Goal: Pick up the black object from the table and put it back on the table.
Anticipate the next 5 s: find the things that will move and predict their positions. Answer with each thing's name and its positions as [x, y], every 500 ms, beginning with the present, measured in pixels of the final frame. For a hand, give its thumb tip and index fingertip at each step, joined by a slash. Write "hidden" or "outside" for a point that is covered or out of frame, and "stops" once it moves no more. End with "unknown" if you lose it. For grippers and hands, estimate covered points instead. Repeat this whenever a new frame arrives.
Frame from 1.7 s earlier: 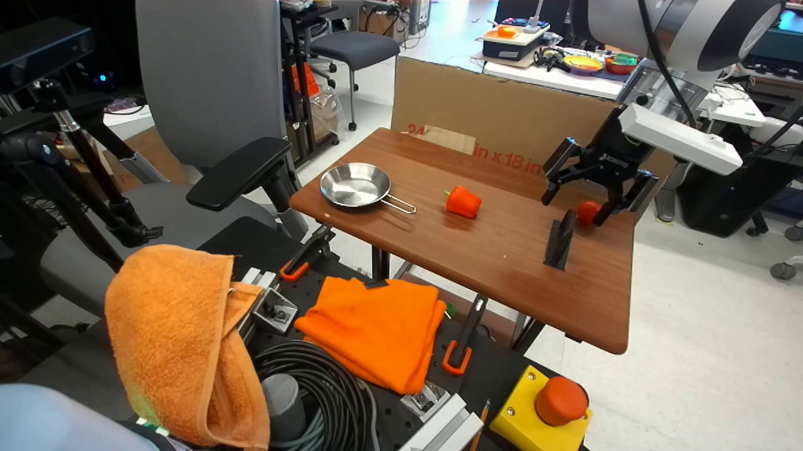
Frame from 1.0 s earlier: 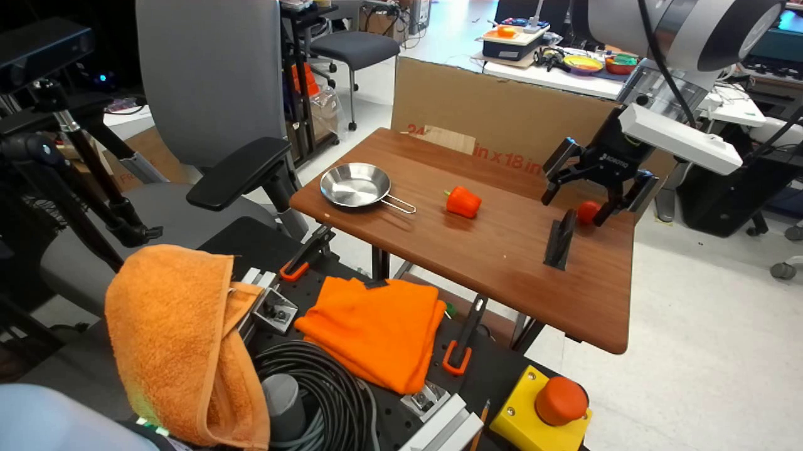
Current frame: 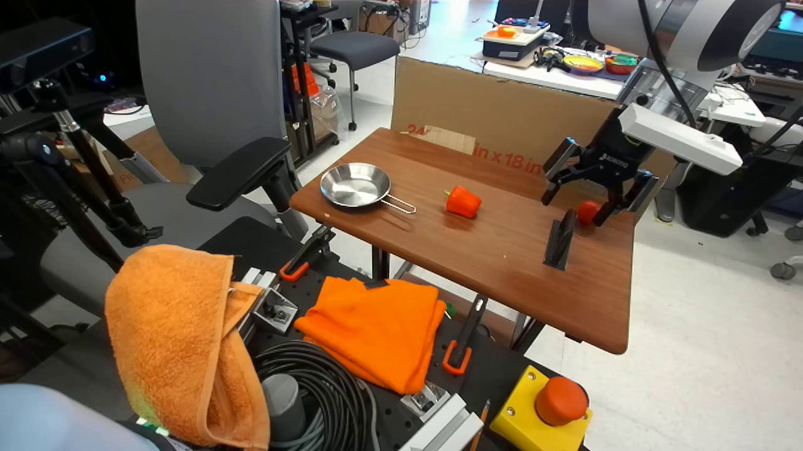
human hand: outside [789, 80]/[693, 141] [795, 163]/[717, 235] [736, 85]/[642, 309] [579, 202]/[600, 165] [484, 212]/[543, 96] [464, 196]/[498, 118] [467, 223]/[506, 135] [530, 241]/[549, 172] [635, 276]/[608, 230] [740, 310]/[667, 289]

